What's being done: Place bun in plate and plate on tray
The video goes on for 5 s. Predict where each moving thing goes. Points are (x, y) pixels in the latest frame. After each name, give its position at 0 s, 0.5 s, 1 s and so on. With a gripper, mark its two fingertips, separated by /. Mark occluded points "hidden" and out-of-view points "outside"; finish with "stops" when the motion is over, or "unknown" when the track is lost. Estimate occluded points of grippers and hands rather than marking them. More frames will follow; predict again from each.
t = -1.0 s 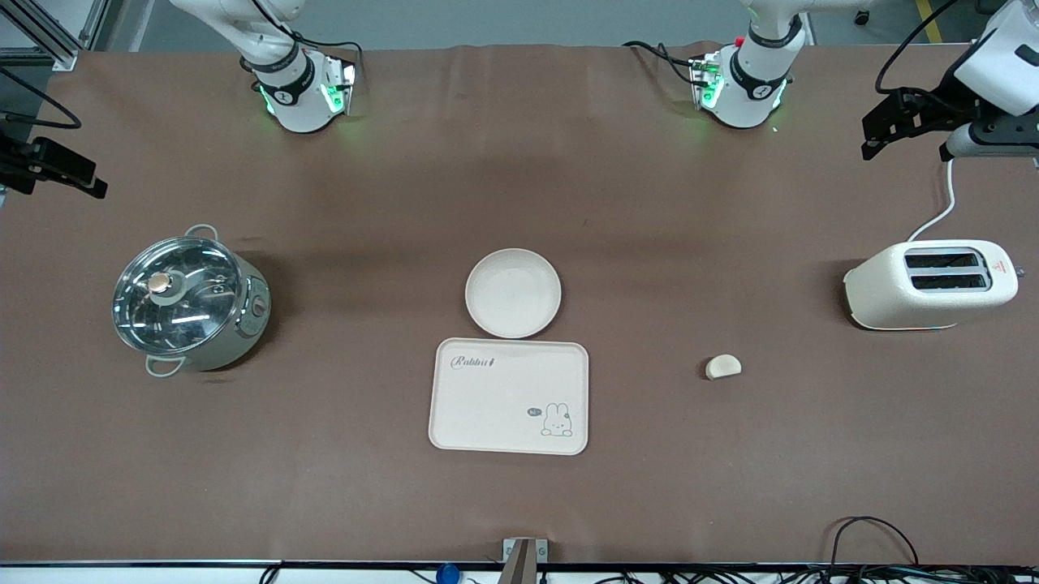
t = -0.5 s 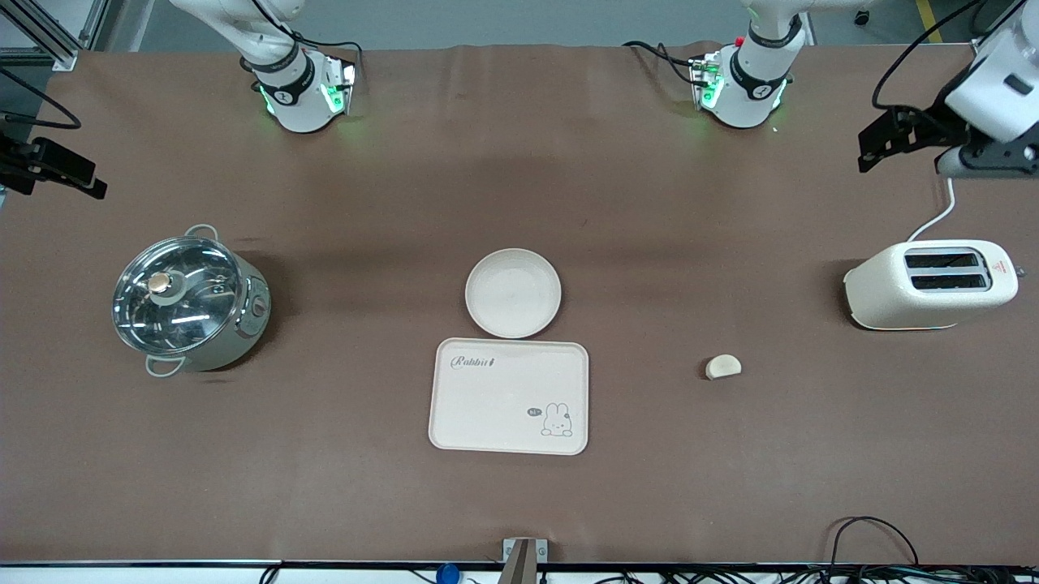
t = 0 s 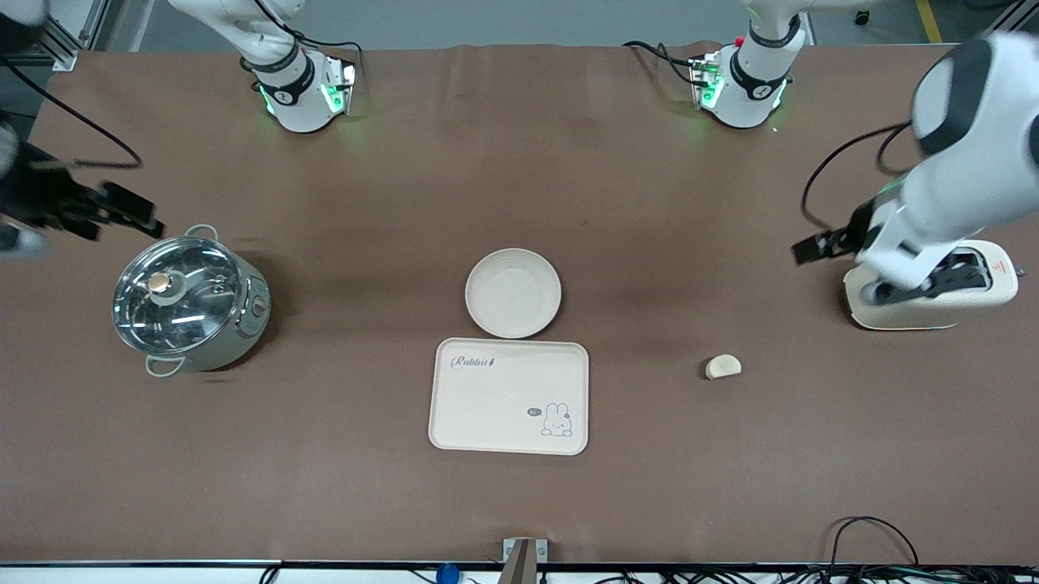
small white bun: (724, 367) (724, 367) (724, 367) (724, 367) hidden hidden hidden hidden hidden (519, 370) (508, 398)
round cream plate: (513, 294) (513, 294) (513, 294) (513, 294) (518, 292) (526, 289) (531, 289) (531, 294) (527, 316) (517, 363) (508, 394)
robot's left gripper: (799, 260)/(855, 247) (741, 339)/(779, 314) (717, 372)/(745, 341) (711, 384)/(735, 353) (708, 375)/(716, 363) (566, 332)/(575, 322) (528, 300)/(539, 288) (519, 304)/(545, 274) (566, 331)/(595, 294) (693, 333)/(743, 306) (815, 278)/(881, 263)
robot's right gripper: (107, 239)/(166, 236) (287, 283)/(334, 284) (403, 287)/(444, 290) (436, 300)/(474, 304) (467, 296)/(478, 297) (482, 288)/(484, 288) (487, 285)/(490, 285) (485, 287)/(488, 287) (488, 299)/(490, 299) (468, 353)/(471, 353) (465, 376)/(467, 377)

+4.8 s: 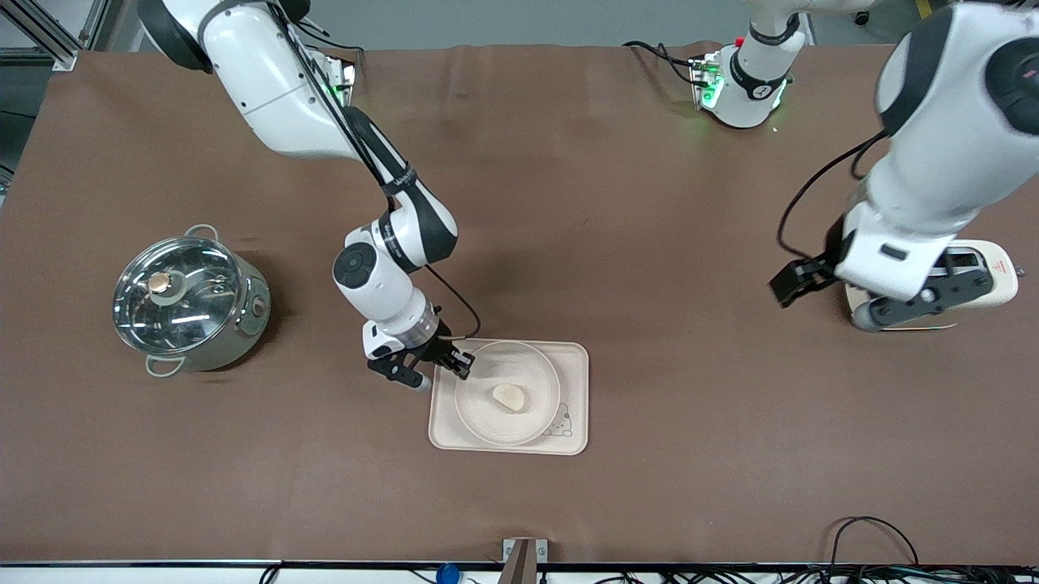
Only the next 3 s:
robot's left gripper: (785, 300)/(847, 281) (861, 245)/(933, 235) (864, 182)/(933, 177) (850, 167)/(919, 164) (850, 168)/(920, 165) (853, 174)/(922, 170) (857, 174)/(927, 171)
robot's right gripper: (463, 375)/(466, 376) (463, 379)/(465, 380) (455, 374)/(478, 383) (418, 349)/(457, 364) (265, 306)/(312, 320) (74, 191)/(138, 199) (11, 141)/(84, 146)

